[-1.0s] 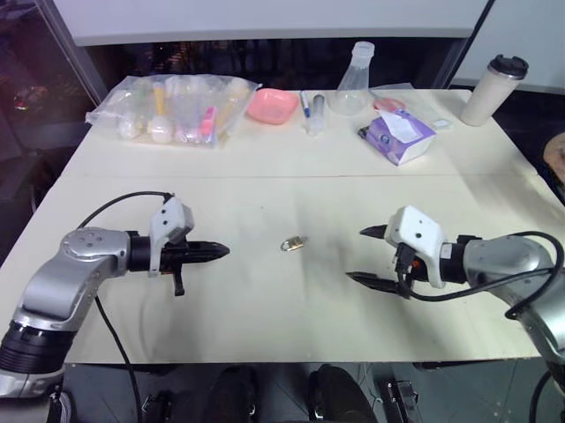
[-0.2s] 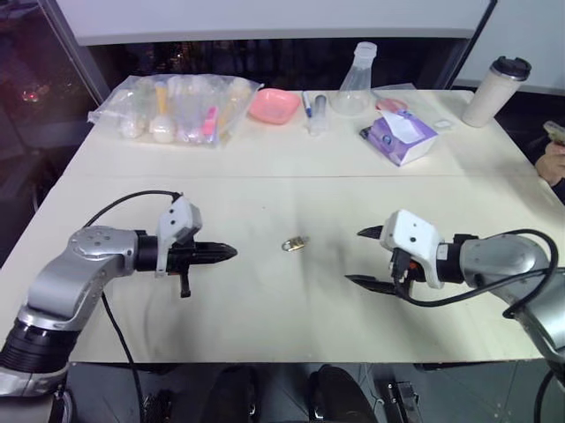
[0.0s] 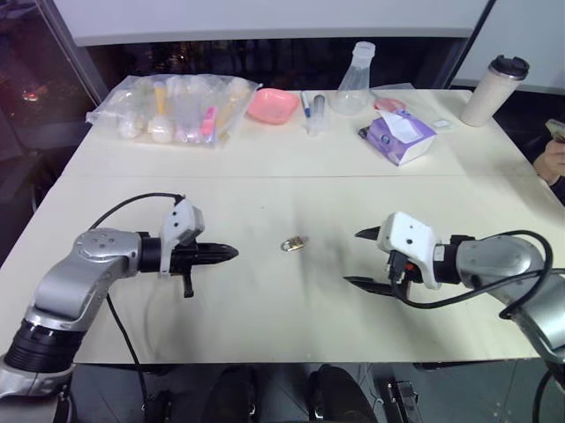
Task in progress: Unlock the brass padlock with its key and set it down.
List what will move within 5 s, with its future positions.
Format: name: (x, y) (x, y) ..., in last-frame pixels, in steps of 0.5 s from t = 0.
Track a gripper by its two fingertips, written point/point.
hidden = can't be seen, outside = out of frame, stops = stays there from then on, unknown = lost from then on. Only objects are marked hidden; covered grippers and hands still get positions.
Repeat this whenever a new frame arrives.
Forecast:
brass padlock: (293, 244) (293, 244) (293, 244) (298, 244) (283, 244) (257, 211) (261, 205) (265, 203) (264, 208) (265, 211) (262, 216)
small silver key: (305, 240) (305, 240) (305, 240) (310, 240) (297, 242) (273, 212) (276, 207) (280, 204) (279, 211) (282, 214) (279, 219)
left gripper: (238, 251)/(238, 254) (263, 241)/(272, 263) (286, 232)/(299, 264) (299, 224)/(312, 253) (293, 237)/(297, 249) (269, 206)/(270, 220) (274, 200)/(274, 214) (277, 197)/(276, 211) (276, 203)/(276, 218) (280, 204)/(279, 221) (276, 211)/(274, 227)
right gripper: (354, 235)/(343, 278) (353, 231)/(341, 273) (358, 227)/(343, 269) (361, 229)/(344, 270) (356, 221)/(339, 263) (320, 196)/(312, 241) (282, 176)/(283, 220) (277, 200)/(278, 205) (275, 208)/(275, 211) (279, 207)/(280, 217) (272, 196)/(278, 228)

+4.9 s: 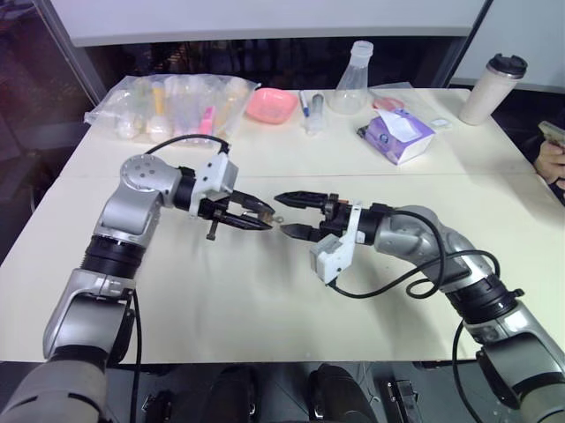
brass padlock: (260, 216) (268, 217) (264, 213) (266, 214) (267, 214) (267, 213) (268, 213) (269, 212) (271, 212) (280, 222) (289, 232)
small silver key: (277, 219) (284, 219) hidden hidden hidden hidden hidden hidden hidden hidden (305, 239)
left gripper: (275, 211)/(273, 227) (282, 211)/(278, 227) (281, 204)/(277, 222) (282, 197)/(278, 227) (267, 177)/(266, 218) (267, 194)/(267, 197) (263, 199)/(263, 202) (258, 204)/(258, 207) (243, 212)/(243, 215) (238, 216)/(238, 219) (234, 220)/(234, 224)
right gripper: (274, 197)/(280, 227) (264, 191)/(273, 228) (264, 209)/(267, 216) (266, 208)/(269, 219) (267, 207)/(270, 218) (267, 206)/(270, 217) (267, 207)/(270, 218) (267, 209)/(270, 219) (269, 210)/(273, 219) (287, 217)/(292, 238) (305, 223)/(311, 256)

